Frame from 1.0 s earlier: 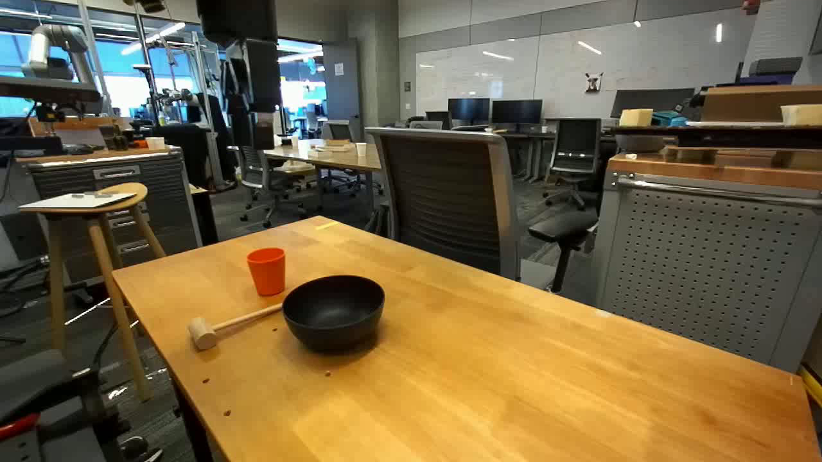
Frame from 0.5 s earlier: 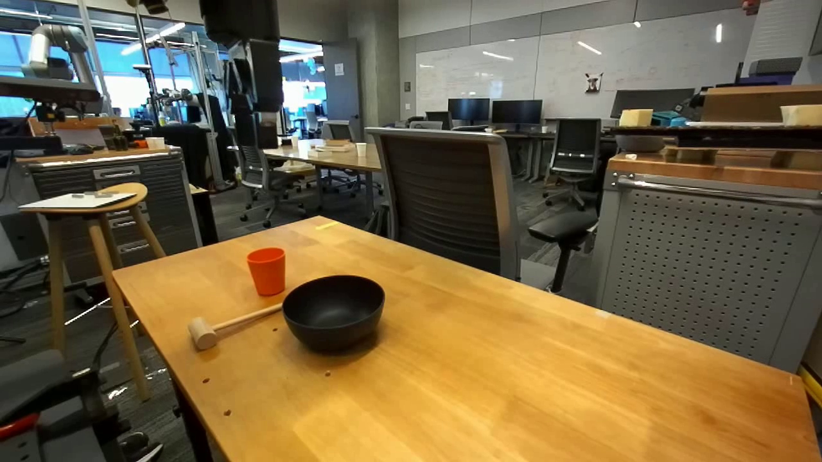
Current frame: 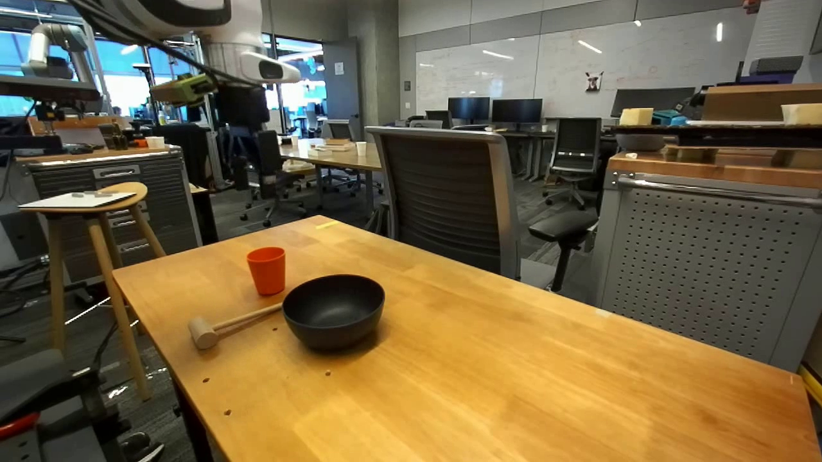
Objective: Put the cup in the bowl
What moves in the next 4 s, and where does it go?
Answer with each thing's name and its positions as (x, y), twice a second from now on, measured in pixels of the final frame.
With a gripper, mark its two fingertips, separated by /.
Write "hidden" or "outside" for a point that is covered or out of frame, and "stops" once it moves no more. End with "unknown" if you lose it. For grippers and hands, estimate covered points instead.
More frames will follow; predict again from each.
orange plastic cup: (267, 271) (267, 271) (267, 271) (267, 271) (266, 272) (285, 255) (343, 245) (338, 271) (324, 301)
gripper: (270, 197)/(246, 191) (254, 237)/(226, 229) (281, 258)/(251, 253) (290, 270)/(265, 265) (283, 267)/(275, 266) (294, 246)/(293, 246) (354, 225)/(353, 225) (331, 281)/(330, 280) (329, 301)/(327, 298)

